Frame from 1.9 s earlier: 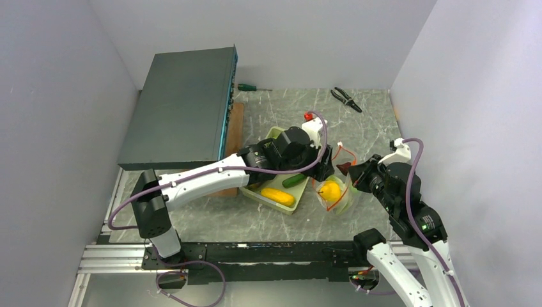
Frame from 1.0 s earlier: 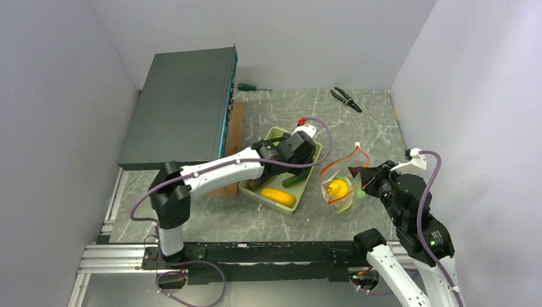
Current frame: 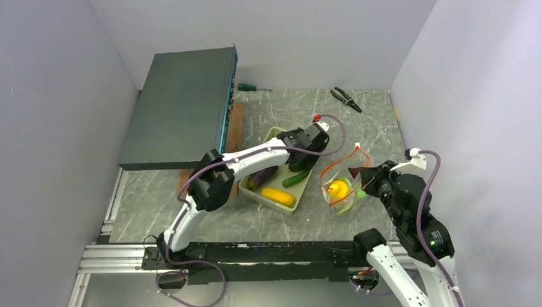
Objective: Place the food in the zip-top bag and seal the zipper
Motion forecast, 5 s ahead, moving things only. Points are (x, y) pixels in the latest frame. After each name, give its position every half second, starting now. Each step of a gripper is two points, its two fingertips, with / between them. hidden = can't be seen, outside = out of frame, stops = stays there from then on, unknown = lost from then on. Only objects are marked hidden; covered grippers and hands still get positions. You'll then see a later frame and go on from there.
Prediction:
clear zip-top bag with orange zipper: (346, 180) (346, 180) (346, 180) (346, 180) (344, 180) (342, 180) (341, 182) (341, 182) (341, 183) (340, 186) (338, 188)
dark green avocado: (298, 165) (298, 165) (298, 165) (297, 165) (308, 162) (323, 159) (336, 167) (342, 172) (347, 176) stops
yellow pear: (337, 189) (337, 189) (337, 189) (336, 189) (335, 190) (333, 190) (333, 191) (332, 192) (332, 194) (332, 197) (332, 200)
robot's left gripper: (295, 153)/(309, 161) (295, 156)/(307, 164) (293, 157)/(306, 166) (294, 157)/(304, 164) (294, 151)/(306, 158) (304, 154)/(315, 161) (327, 166)/(338, 172) (333, 166)/(347, 175) (324, 166)/(339, 175) (317, 159)/(331, 165) (333, 163)/(336, 165)
robot's right gripper: (362, 168)/(362, 168) (361, 168)/(362, 168) (361, 167)/(361, 168) (360, 167)/(360, 167) (358, 167)/(358, 167) (354, 169)/(354, 169) (356, 168)/(356, 168) (356, 168)/(357, 168) (356, 169)/(357, 169) (359, 170)/(359, 171) (351, 172)/(351, 172)

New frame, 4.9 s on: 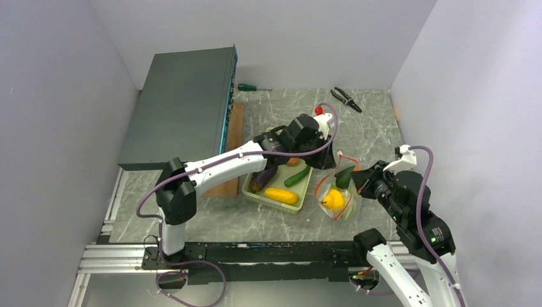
clear zip-top bag with orange zipper: (339, 187) (332, 191) (321, 199) (318, 201) (318, 200) (318, 201) (318, 206) (299, 211) (288, 219) stops
dark green avocado: (345, 177) (337, 182) (331, 191) (328, 193) (326, 191) (326, 191) (327, 192) (312, 197) (302, 212) stops
yellow pear: (333, 199) (324, 201) (309, 204) (306, 206) (308, 206) (308, 206) (306, 208) (285, 207) (270, 212) stops
robot's left gripper: (331, 165)/(335, 166) (331, 163)/(331, 163) (333, 167)/(333, 167) (312, 176)/(312, 176) (291, 174)/(291, 174) (306, 170)/(320, 180) (322, 177)/(322, 177) (303, 187)/(303, 187) (286, 202)/(286, 202) stops
robot's right gripper: (352, 172)/(353, 172) (341, 173)/(342, 174) (325, 178)/(327, 177) (311, 178)/(319, 173) (306, 168)/(316, 162) (334, 156)/(349, 158) (357, 158)/(373, 163) (331, 165)/(345, 166) (300, 182)/(307, 176) (305, 181)/(312, 178) (303, 184)/(308, 182)

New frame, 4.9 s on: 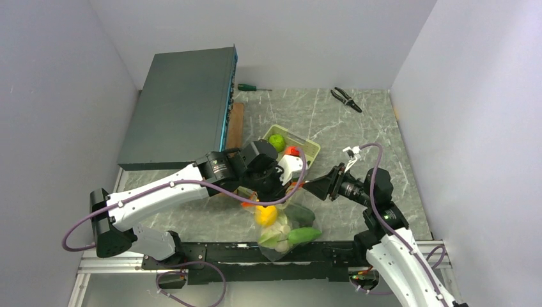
robot's left gripper: (285, 201)/(285, 201) (285, 201)/(285, 201) (277, 192)/(283, 207) (298, 159)/(308, 182) (294, 184)/(295, 189) (292, 193)/(292, 193) (292, 194)/(292, 194) (297, 173)/(304, 190) (309, 171)/(313, 180) (309, 183)/(309, 184) (308, 182)/(309, 183)

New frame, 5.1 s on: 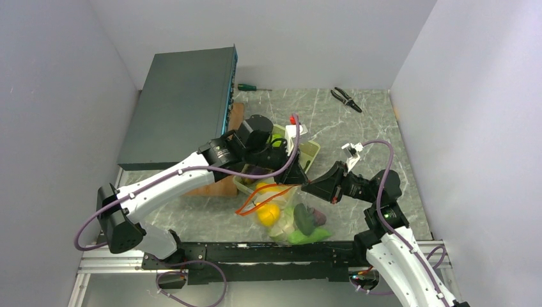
clear zip-top bag with orange zipper: (290, 214) (290, 213) (289, 215) (296, 208) (294, 209) (295, 206) (298, 198) (317, 181) (355, 169) (344, 164) (378, 155)
dark green avocado: (304, 219) (304, 217) (303, 215) (309, 206) (306, 210) (306, 209) (310, 201) (329, 186) (363, 179) (343, 175) (375, 165)
yellow pear: (268, 213) (268, 214) (267, 219) (276, 217) (275, 218) (277, 215) (282, 208) (300, 194) (342, 164) (331, 153) (371, 139)
robot's left gripper: (307, 182)/(308, 183) (301, 182)/(302, 184) (293, 186)/(294, 187) (291, 184)/(291, 186) (283, 189)/(283, 190) (275, 192)/(275, 193) (265, 194)/(266, 195) (265, 190)/(271, 201) (254, 177)/(266, 193) stops
robot's right gripper: (302, 186)/(302, 186) (303, 183)/(303, 183) (303, 182)/(303, 181) (308, 171)/(309, 171) (312, 170)/(312, 170) (318, 166)/(318, 166) (326, 160)/(326, 161) (345, 149)/(346, 150) (369, 138)/(369, 138) (365, 139)/(365, 139) (401, 132)/(402, 133)

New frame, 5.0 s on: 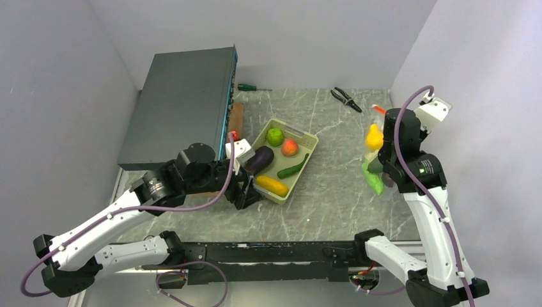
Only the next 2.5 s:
clear zip-top bag with orange zipper: (381, 154) (353, 175) (357, 172) stops
dark green avocado: (379, 165) (348, 178) stops
yellow pear: (375, 137) hidden hidden (370, 167) stops
robot's left gripper: (253, 179)/(264, 196) (246, 186)/(258, 203) (248, 190)/(258, 207) (241, 190)/(253, 208) (173, 157)/(195, 174) (128, 154)/(145, 177)
robot's right gripper: (406, 131)/(406, 131) (328, 150)/(329, 150) (344, 136)/(345, 137) (333, 129)/(354, 137) (365, 145)/(393, 150) (401, 163)/(431, 172)

